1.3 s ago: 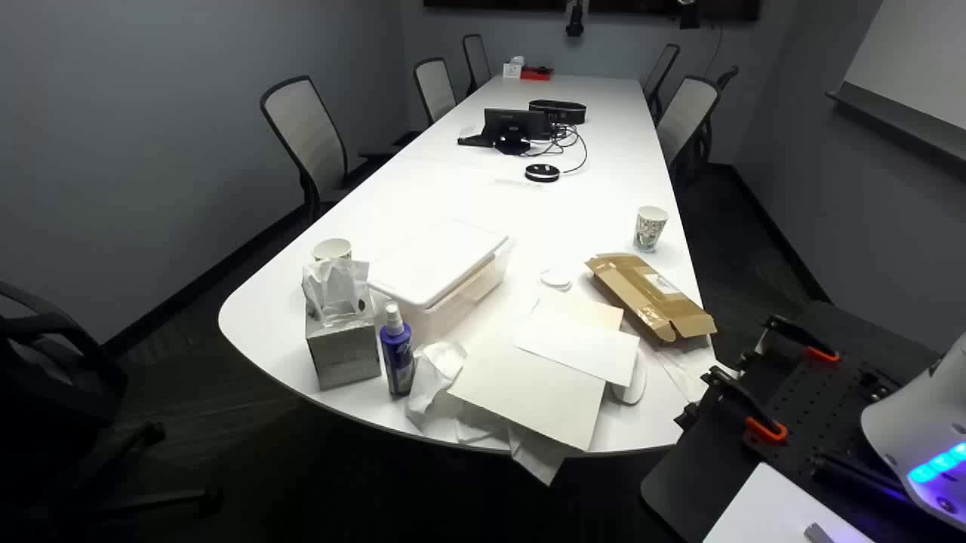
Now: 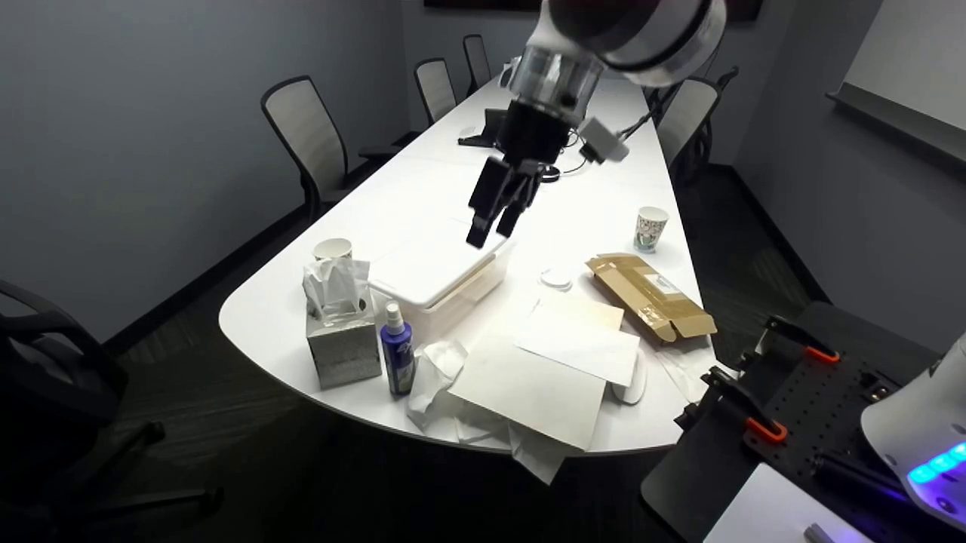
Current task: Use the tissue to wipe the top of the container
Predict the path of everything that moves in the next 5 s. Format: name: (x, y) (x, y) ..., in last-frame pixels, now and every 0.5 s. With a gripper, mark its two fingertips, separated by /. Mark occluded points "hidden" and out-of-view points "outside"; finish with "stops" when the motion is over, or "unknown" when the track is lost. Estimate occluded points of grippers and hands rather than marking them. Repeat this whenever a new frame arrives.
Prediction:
crumpled white tissue: (435, 377) (435, 379) (435, 380) (435, 382) (436, 385) (436, 387) (436, 385) (435, 379) (443, 341) (447, 295) (443, 266)
gripper: (501, 232)/(476, 242) (453, 336)/(444, 357) (464, 362)/(460, 382) (451, 358)/(447, 380) (448, 351)/(441, 376) (445, 362)/(438, 388) (442, 372)/(439, 381) (436, 369)/(436, 370) (434, 340)/(433, 340) (453, 272)/(452, 272) (459, 242)/(458, 242)

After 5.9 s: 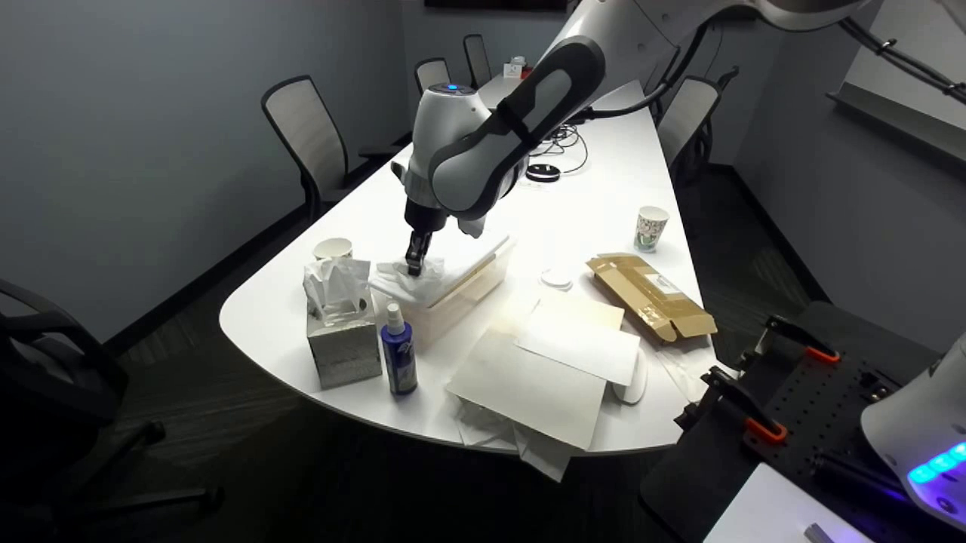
crumpled white tissue: (409, 279) (403, 272) (398, 264) (409, 255) (419, 256) (413, 266) (397, 278) (387, 280) (393, 275) (401, 270) (408, 270)
gripper: (414, 272)/(414, 272) (405, 275)/(405, 276) (400, 258)/(400, 258) (422, 249)/(422, 249) (428, 248)/(428, 248) (429, 260)/(429, 260) (408, 278)/(408, 278) (398, 268)/(398, 268) (396, 264)/(395, 264) (412, 258)/(412, 259) (427, 258)/(427, 259)

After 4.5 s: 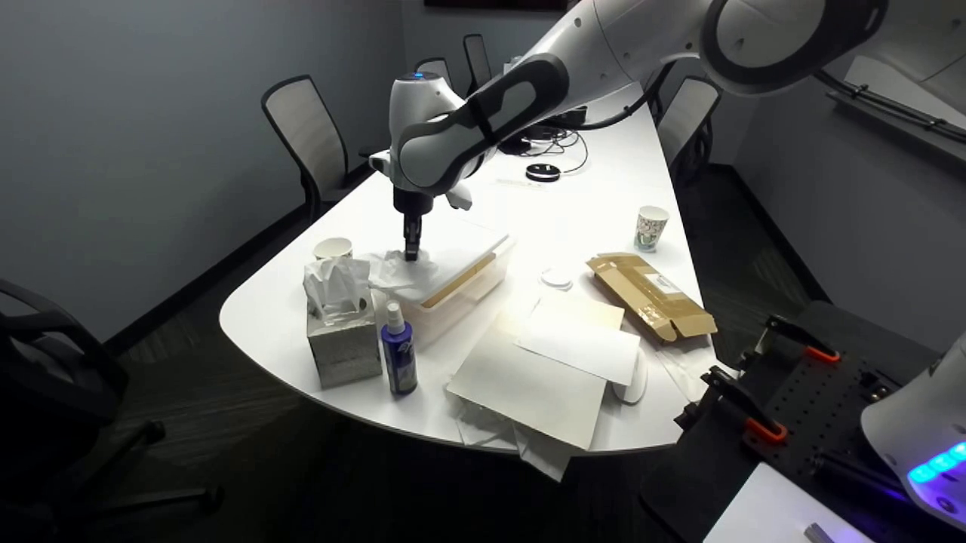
crumpled white tissue: (400, 270) (407, 270) (411, 273) (405, 281) (402, 274) (404, 254) (470, 277) (508, 310) (500, 333) (472, 346) (441, 347)
gripper: (410, 258)/(410, 258) (427, 258)/(427, 259) (431, 266)/(432, 267) (421, 280)/(421, 281) (403, 267)/(403, 267) (413, 231)/(413, 231) (481, 250)/(481, 250) (537, 284)/(537, 283) (512, 313)/(512, 313) (481, 322)/(481, 322) (437, 322)/(436, 322)

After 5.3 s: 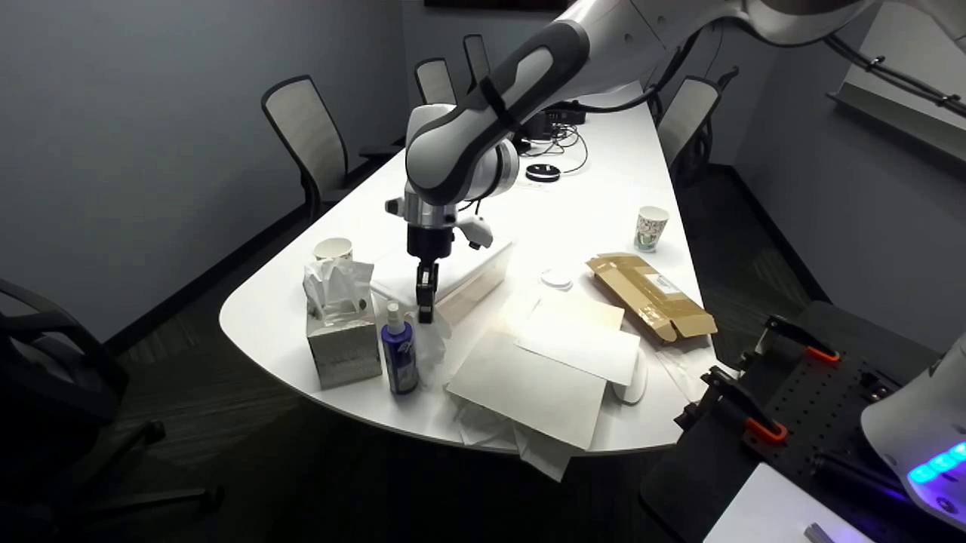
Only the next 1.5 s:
gripper: (426, 321)/(426, 321) (426, 315)/(424, 328) (424, 276)/(425, 292) (434, 233)/(436, 237)

